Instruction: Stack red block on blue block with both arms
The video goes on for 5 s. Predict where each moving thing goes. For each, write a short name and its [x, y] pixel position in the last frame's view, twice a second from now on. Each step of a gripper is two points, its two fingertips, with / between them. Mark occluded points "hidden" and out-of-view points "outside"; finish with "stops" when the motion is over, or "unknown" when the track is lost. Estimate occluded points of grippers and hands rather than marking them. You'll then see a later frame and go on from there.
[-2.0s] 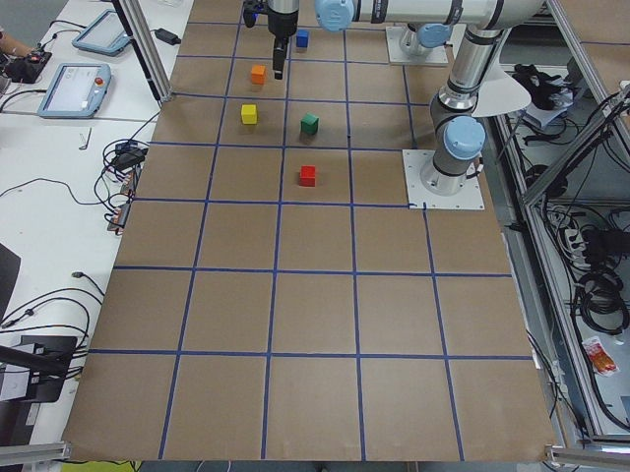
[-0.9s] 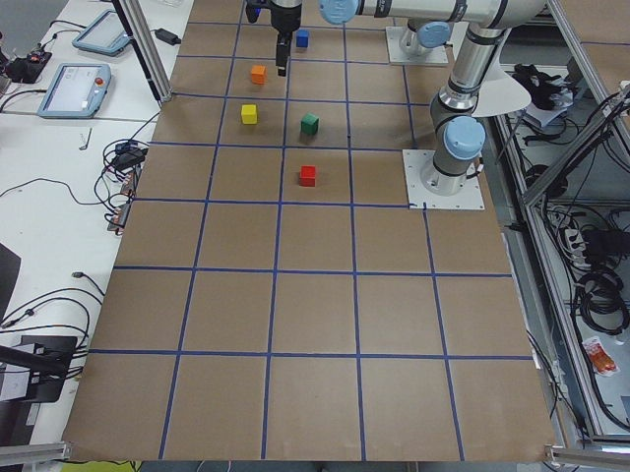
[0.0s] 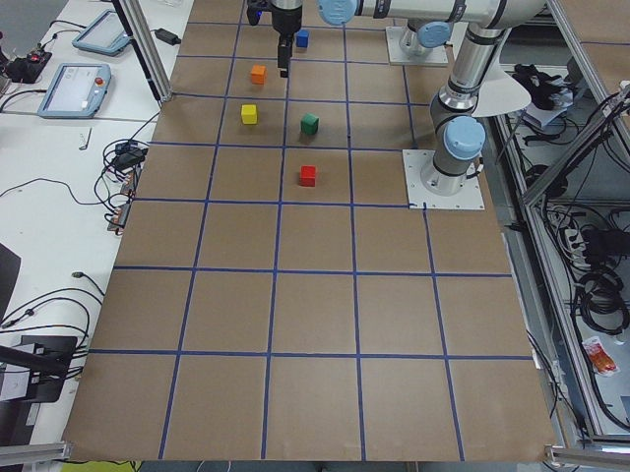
red block: [307, 176] [307, 176] [307, 176] [307, 176] [307, 176] [307, 176] [301, 159] [294, 140] [290, 119] [289, 98] [287, 90]
robot's left gripper: [285, 78]/[289, 59] [296, 82]/[300, 63] [303, 128]/[306, 106] [312, 170]/[314, 149] [311, 180]/[315, 160] [311, 185]/[314, 165] [305, 183]/[307, 172] [297, 158]/[300, 146] [289, 119]/[291, 108] [289, 97]/[290, 87] [295, 100]/[296, 91]

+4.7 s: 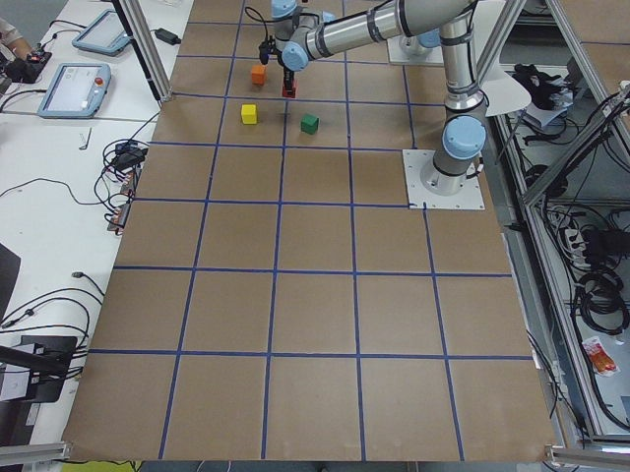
robot's left gripper: [293, 95]/[294, 86] [293, 101]/[294, 92] [288, 101]/[290, 89] [280, 100]/[284, 83] [274, 100]/[279, 81] [281, 81]/[286, 61] [272, 75]/[277, 55] [280, 73]/[285, 54] [281, 72]/[286, 53] [286, 74]/[291, 55] [291, 76]/[296, 57]
robot's right gripper: [309, 4]/outside [308, 5]/outside [308, 3]/outside [304, 6]/outside [285, 33]/[286, 20] [277, 67]/[279, 54] [281, 90]/[284, 76] [286, 97]/[289, 84] [289, 100]/[292, 86] [290, 99]/[291, 90] [283, 82]/[285, 74]

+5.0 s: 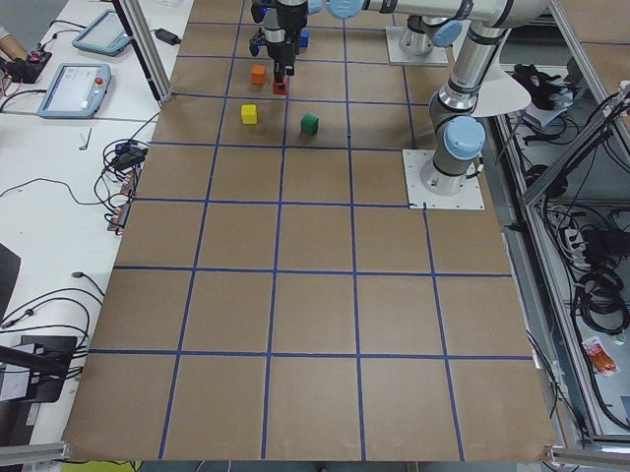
red block: [280, 86] hidden hidden hidden hidden [302, 28] stops
robot's right gripper: [283, 82]/[285, 74] [281, 34]/[283, 27] [294, 17]/[296, 10] [303, 20]/[304, 13] [306, 26]/[307, 19] [309, 28]/[309, 21] [309, 28]/[310, 21] [309, 28]/[310, 21] [309, 29]/[310, 22] [309, 29]/[310, 20] [305, 15]/[306, 3]

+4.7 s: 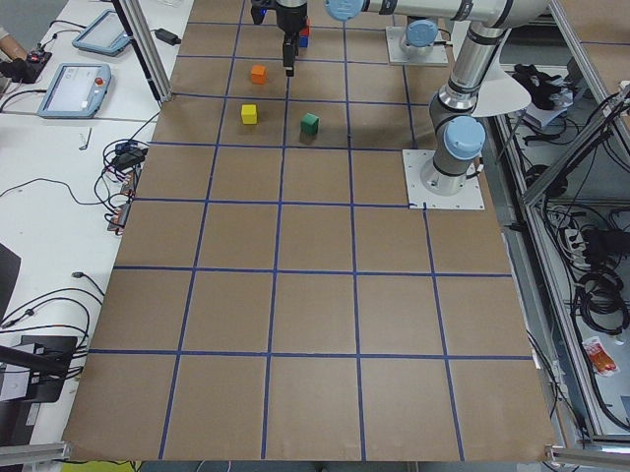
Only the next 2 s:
robot's right gripper: [308, 27]/[309, 18] [304, 2]/outside outside outside outside

